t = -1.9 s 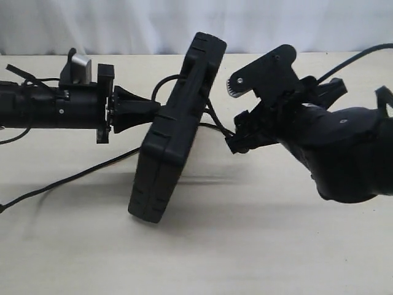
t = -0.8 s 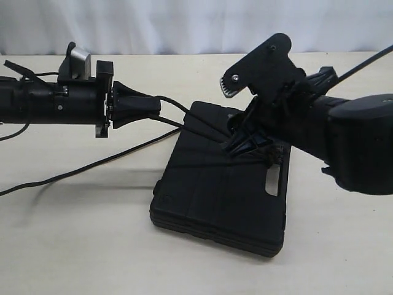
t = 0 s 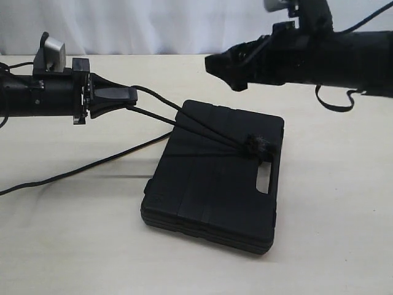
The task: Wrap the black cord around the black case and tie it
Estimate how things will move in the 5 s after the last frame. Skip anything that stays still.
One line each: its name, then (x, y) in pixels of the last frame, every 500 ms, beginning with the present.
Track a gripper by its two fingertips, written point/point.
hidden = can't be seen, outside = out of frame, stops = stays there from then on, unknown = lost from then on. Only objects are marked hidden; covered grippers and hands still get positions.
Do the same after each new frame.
black plastic case: (215, 176) (215, 176) (215, 176) (215, 176) (209, 174) (205, 173) stops
black cord: (150, 136) (150, 137) (150, 137) (152, 136) (151, 128) (150, 124) (150, 124) (150, 123) (150, 123) (153, 119) (161, 112)
robot's left gripper: (138, 98)/(138, 97) (138, 102)/(138, 101) (139, 102)/(139, 101) (147, 95)/(148, 95) (116, 78)/(124, 84) (22, 130)/(40, 152) (26, 170)/(56, 177) (26, 204)/(58, 202) (3, 181)/(34, 171) (24, 155)/(36, 151) (98, 121)/(98, 121)
robot's right gripper: (208, 66)/(246, 54) (237, 160)/(247, 129) (212, 145)/(227, 111) (219, 144)/(220, 140) (215, 125)/(216, 122) (214, 127)/(215, 125) (214, 128)/(215, 125) (213, 130)/(215, 127) (213, 131)/(214, 128) (214, 126)/(215, 123) (212, 122)/(213, 120)

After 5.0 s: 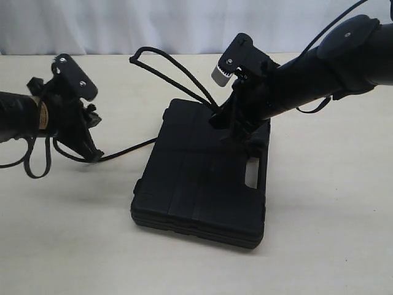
black plastic case: (203, 174) (203, 174) (203, 174) (202, 174) (201, 175) (201, 175) (201, 175) (197, 177) (192, 179) stops
black cord: (161, 112) (162, 110) (150, 114) (150, 114) (150, 115) (150, 115) (152, 114) (160, 116) (169, 117) (177, 126) (175, 127)
robot's left gripper: (98, 121)/(98, 121) (108, 102)/(116, 111) (37, 109)/(68, 123) (31, 147)/(69, 149) (29, 165)/(49, 137) (26, 169)/(49, 146) (46, 155)/(48, 153) (111, 108)/(112, 109) (111, 144)/(112, 145) (137, 137)/(137, 139) (125, 133)/(126, 135)
robot's right gripper: (212, 122)/(213, 120) (212, 122)/(213, 120) (211, 123)/(213, 120) (211, 124)/(213, 121) (210, 125)/(212, 123) (210, 125)/(212, 122) (211, 124)/(213, 122) (207, 128)/(209, 125) (201, 136)/(202, 133) (202, 150)/(203, 147) (203, 148)/(204, 145)

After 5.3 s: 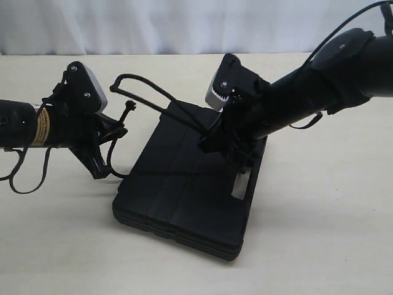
black plastic case: (191, 179) (191, 179) (191, 179) (191, 179) (191, 179) (191, 179) (191, 179) (191, 179) (191, 179) (199, 182) (213, 186)
black cord: (172, 126) (175, 129) (172, 130) (172, 130) (173, 131) (171, 137) (169, 141) (164, 136) (157, 129) (148, 123) (138, 117)
robot's left gripper: (123, 132)/(124, 133) (145, 122)/(145, 123) (142, 113)/(143, 114) (142, 114)/(143, 115) (142, 113)/(144, 115) (88, 81)/(114, 104) (123, 93)/(144, 113) (133, 97)/(135, 98) (115, 78)/(116, 79) (94, 85)/(95, 85) (23, 44)/(25, 44)
robot's right gripper: (201, 145)/(202, 142) (207, 154)/(210, 146) (198, 115)/(223, 90) (134, 78)/(153, 81) (133, 79)/(135, 80) (135, 65)/(137, 65) (133, 51)/(136, 51) (132, 52)/(135, 52) (226, 53)/(257, 51) (247, 164)/(275, 168) (256, 164)/(266, 166)

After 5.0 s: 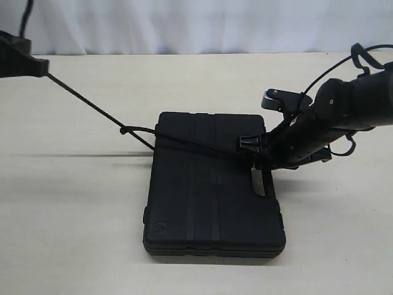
black plastic case: (213, 186) (201, 162) (199, 147) (191, 146) (193, 132) (189, 128) (176, 136) stops
black cord: (138, 117) (136, 124) (136, 119) (134, 124) (135, 113) (134, 110) (129, 120) stops
robot's left gripper: (23, 44)/(25, 44) outside outside outside outside outside outside (24, 96)/(25, 96) outside outside outside
robot's right gripper: (256, 164)/(266, 166) (249, 151)/(258, 153) (255, 130)/(264, 134) (241, 129)/(250, 133) (245, 118)/(253, 124) (237, 114)/(246, 118) (219, 118)/(240, 126) (305, 128)/(308, 127) (376, 136)/(379, 135) outside outside

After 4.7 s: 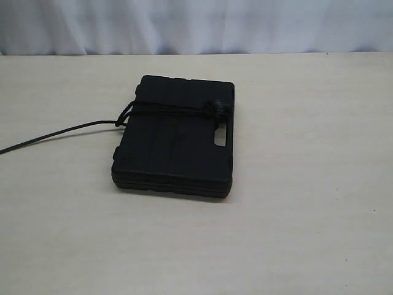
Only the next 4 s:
robot's right gripper: outside (392, 192)/outside outside outside outside stops

